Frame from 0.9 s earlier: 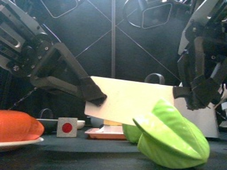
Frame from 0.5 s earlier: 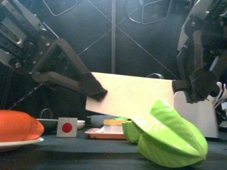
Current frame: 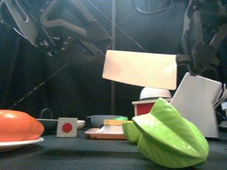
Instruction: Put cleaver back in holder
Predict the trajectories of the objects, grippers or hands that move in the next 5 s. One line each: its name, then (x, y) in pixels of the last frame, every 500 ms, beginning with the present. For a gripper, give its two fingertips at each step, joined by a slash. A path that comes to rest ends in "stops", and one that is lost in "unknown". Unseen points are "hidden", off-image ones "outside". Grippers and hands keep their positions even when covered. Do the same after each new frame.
cleaver with black handle: (151, 68) (186, 53) (217, 36) (226, 50) (226, 54) (226, 58) (226, 58) (226, 56) (226, 56) (226, 56) (217, 62)
left gripper: (110, 45)/(106, 60) (121, 36)/(115, 54) (137, 67)/(127, 76) (147, 81)/(135, 89) (155, 87)/(142, 95) (159, 89)/(145, 96) (166, 87)/(151, 95) (169, 85)/(154, 94) stops
right gripper: (198, 71)/(192, 73) (218, 51)/(208, 59) outside outside outside outside outside outside outside outside (226, 38)/(226, 42)

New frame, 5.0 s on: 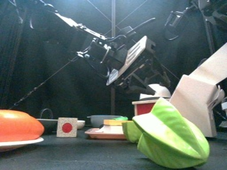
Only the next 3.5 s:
cleaver with black handle: (217, 62) (209, 64) (209, 64) (208, 64) (205, 66) (198, 71) (191, 80) (184, 90)
beige knife block: (192, 107) (187, 107) stops
left gripper: (170, 86)/(155, 93) (171, 87)/(156, 94) (168, 87)/(153, 94) (170, 93)/(156, 98) (171, 97)/(158, 100) (171, 97)/(158, 100) (169, 95)/(157, 99) (164, 93)/(155, 97)
right gripper: (226, 38)/(226, 42) (226, 40)/(226, 43) (226, 40)/(226, 43) (226, 39)/(225, 42) (223, 39)/(219, 41) (211, 44)/(207, 46) (203, 51)/(199, 51) (199, 57)/(194, 56)

